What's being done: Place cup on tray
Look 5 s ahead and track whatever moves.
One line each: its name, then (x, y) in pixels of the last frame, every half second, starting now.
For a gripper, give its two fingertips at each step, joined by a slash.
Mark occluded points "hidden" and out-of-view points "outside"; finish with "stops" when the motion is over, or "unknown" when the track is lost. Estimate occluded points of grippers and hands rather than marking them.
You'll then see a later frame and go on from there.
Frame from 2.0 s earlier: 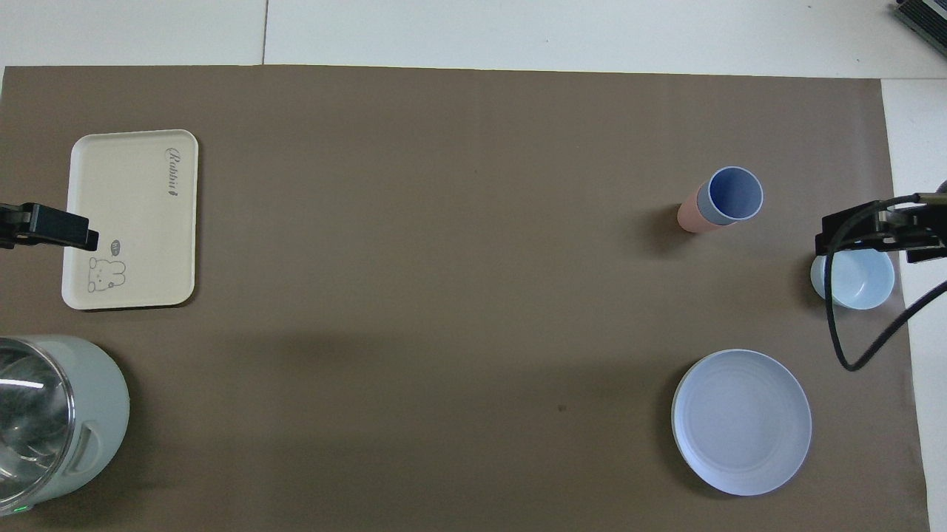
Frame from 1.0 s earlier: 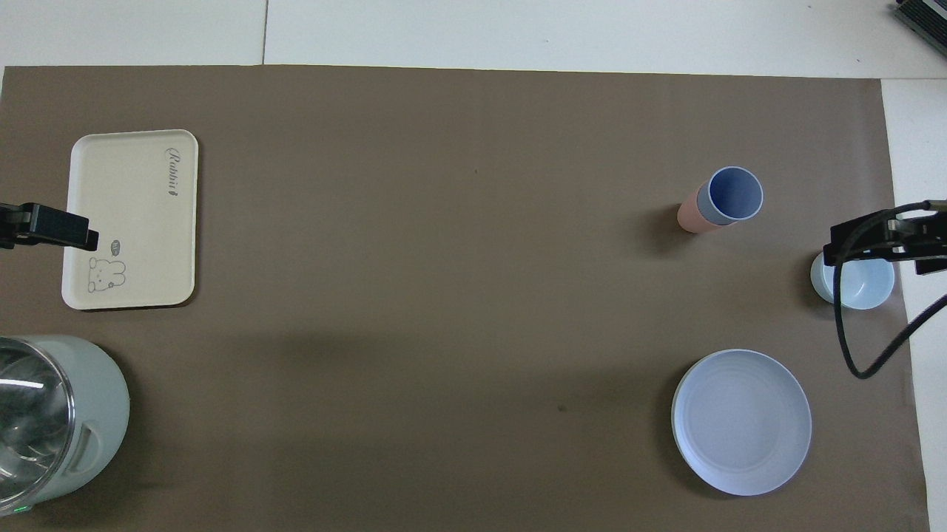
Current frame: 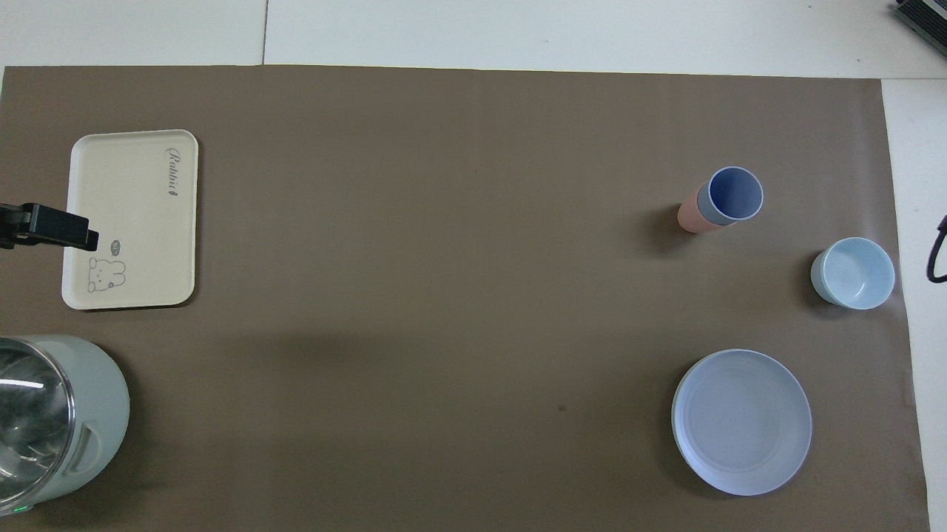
blue cup: (721, 199) (721, 199) (721, 199) (721, 199) (721, 199) (721, 199) (720, 198) (717, 196) (714, 194) (676, 189) (538, 204)
pink cup: (709, 207) (709, 207) (709, 207) (709, 207) (709, 207) (709, 207) (707, 206) (704, 203) (701, 199) (664, 197) (536, 211)
robot's right gripper: outside outside (905, 239)/(891, 184) (839, 223)/(829, 172) (787, 228)/(775, 179) (754, 230)/(744, 181) (727, 230)/(718, 181) (708, 237)/(701, 189) (691, 225)/(685, 184) (651, 229)/(642, 181) (541, 248)/(532, 197)

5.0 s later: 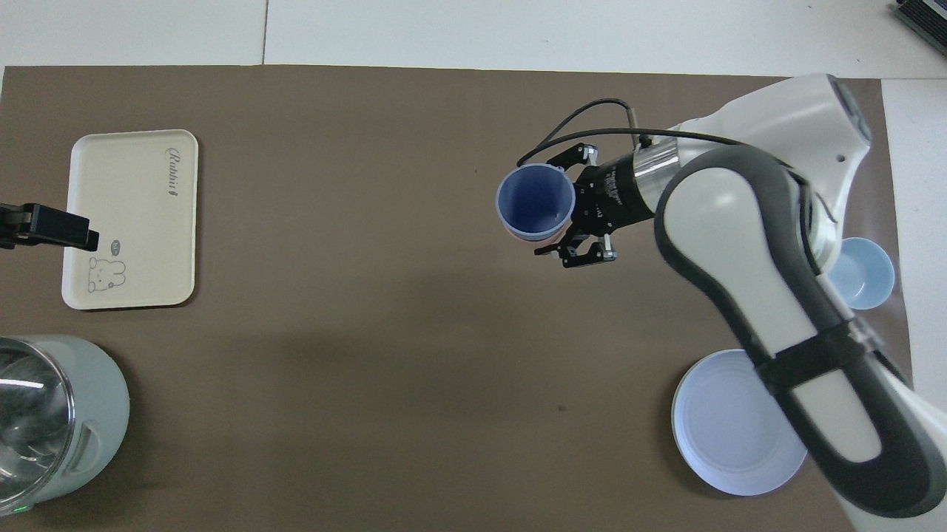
blue cup: (534, 204) (458, 198) (417, 209) (412, 210) (411, 210) (416, 205) (401, 197) (289, 174) (154, 175) (100, 189) (119, 212)
pink cup: (533, 211) (463, 206) (425, 216) (421, 218) (421, 218) (426, 214) (430, 214) (493, 179) (594, 156) (672, 167) (706, 202)
robot's left gripper: (89, 241)/(11, 240) (88, 238)/(10, 238) (200, 212)/(126, 240) (314, 177)/(253, 227) (394, 190)/(338, 234) (385, 214)/(379, 218) (364, 209)/(360, 212) (251, 187)/(247, 190) (87, 181)/(84, 183) (49, 189)/(46, 190) (90, 213)/(87, 214)
robot's right gripper: (537, 248)/(528, 198) (460, 242)/(462, 187) (441, 257)/(442, 202) (433, 261)/(433, 205) (436, 258)/(436, 203) (438, 255)/(439, 200) (439, 255)/(440, 199) (501, 221)/(505, 164) (589, 190)/(594, 135) (665, 197)/(670, 150) (687, 225)/(690, 183)

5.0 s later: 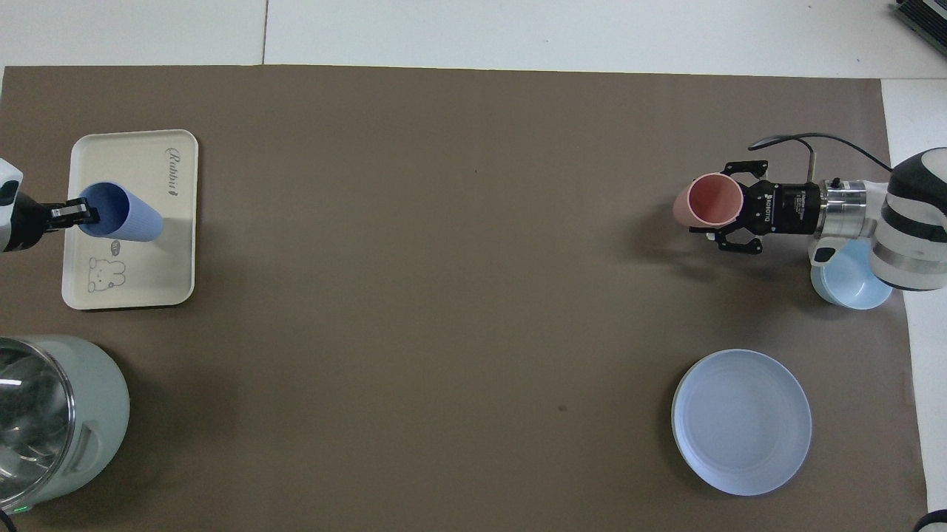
robot's left gripper: (91, 213)/(88, 214) (110, 219)/(82, 224) (96, 231)/(29, 227) (156, 273)/(86, 262) (165, 278)/(88, 271) (75, 263)/outside (103, 263)/(17, 262) (96, 268)/(11, 267) (104, 268)/(20, 265) stops
robot's right gripper: (687, 226)/(690, 184) (682, 227)/(685, 185) (688, 230)/(689, 180) (726, 237)/(720, 186) (789, 220)/(772, 170) (812, 229)/(765, 193) (789, 251)/(725, 233) (849, 254)/(771, 243) (887, 230)/(803, 220) (883, 246)/(799, 235) (895, 264)/(810, 252)

